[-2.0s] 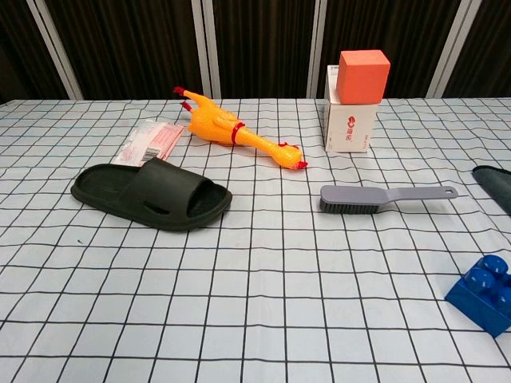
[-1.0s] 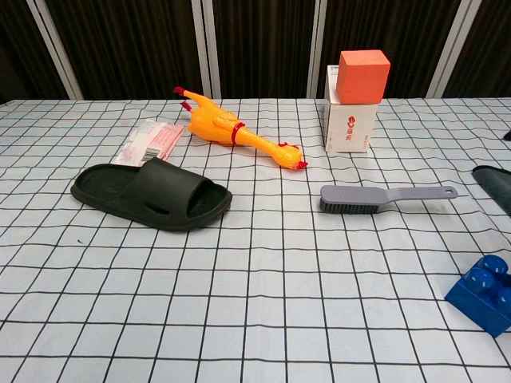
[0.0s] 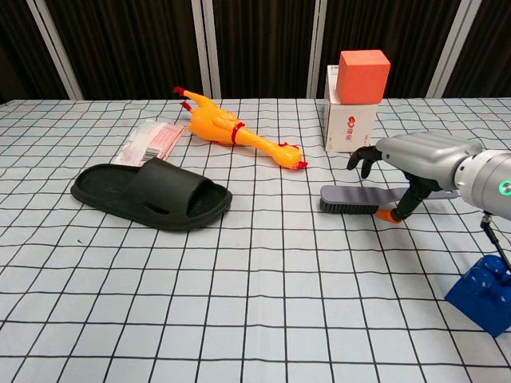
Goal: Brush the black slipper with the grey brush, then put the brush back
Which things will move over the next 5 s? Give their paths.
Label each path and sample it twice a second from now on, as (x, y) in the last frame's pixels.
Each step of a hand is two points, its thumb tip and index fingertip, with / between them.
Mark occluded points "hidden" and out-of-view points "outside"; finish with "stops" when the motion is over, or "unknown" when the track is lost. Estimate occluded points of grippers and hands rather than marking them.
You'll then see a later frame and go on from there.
grey brush: (382, 198) (382, 198) (382, 198) (381, 198) (380, 197) (381, 198) (381, 198) (380, 195) (377, 182) (351, 166) (334, 158)
right robot hand: (377, 214)/(349, 168) (358, 214)/(332, 173) (350, 211)/(328, 180) (350, 212)/(330, 183) (348, 216)/(332, 191) (346, 214)/(334, 192) (344, 213)/(334, 191) (342, 210)/(332, 187) (338, 196)/(328, 171) (309, 178)/(300, 152) (290, 168)/(283, 142)

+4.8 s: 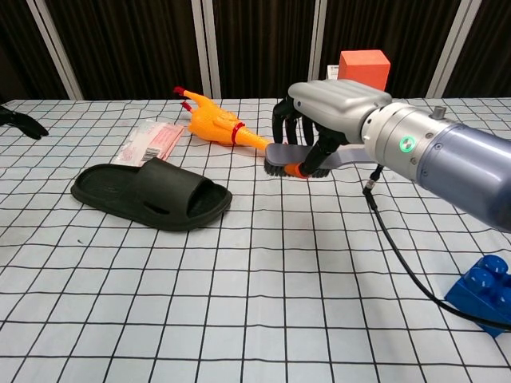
grey brush: (329, 159) (341, 157) (346, 157) (342, 164) (342, 164) (349, 160) (347, 157) (295, 167) (242, 177) (219, 186) (222, 188)
black slipper: (152, 195) (152, 195) (152, 195) (153, 195) (157, 197) (159, 198) (160, 198) (162, 199) (165, 200) (170, 200) (171, 200)
left robot hand: (0, 180)/(46, 134) (23, 209)/(67, 169) (41, 225)/(83, 188) (48, 223)/(88, 187) (53, 225)/(95, 181) (42, 245)/(94, 183) (54, 243)/(103, 186) (63, 238)/(110, 186) (68, 235)/(115, 185) (73, 240)/(120, 190) (72, 242)/(120, 191)
right robot hand: (286, 169)/(279, 143) (297, 167)/(290, 141) (302, 167)/(295, 142) (297, 174)/(289, 149) (298, 174)/(290, 149) (305, 169)/(297, 144) (303, 166)/(295, 141) (254, 175)/(248, 148) (204, 185)/(201, 158) (175, 199)/(170, 172) (177, 204)/(171, 177)

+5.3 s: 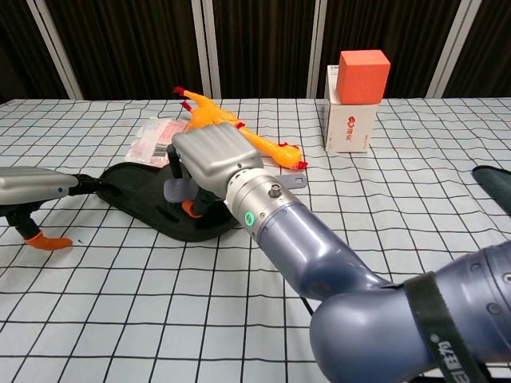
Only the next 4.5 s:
grey brush: (228, 188) (234, 187) (218, 190) (228, 189) (249, 175) (253, 162) (358, 157) (439, 197) (449, 211) (449, 213)
left robot hand: (71, 243)/(120, 191) (74, 242)/(122, 191) (82, 243)/(128, 191) (84, 244)/(128, 188) (77, 238)/(122, 183) (66, 228)/(115, 171) outside outside outside outside
right robot hand: (184, 205)/(177, 178) (190, 204)/(182, 176) (173, 207)/(165, 178) (184, 206)/(176, 177) (210, 192)/(202, 163) (217, 177)/(206, 148) (323, 170)/(311, 142) (403, 211)/(389, 183) (414, 223)/(394, 190) (417, 215)/(380, 166)

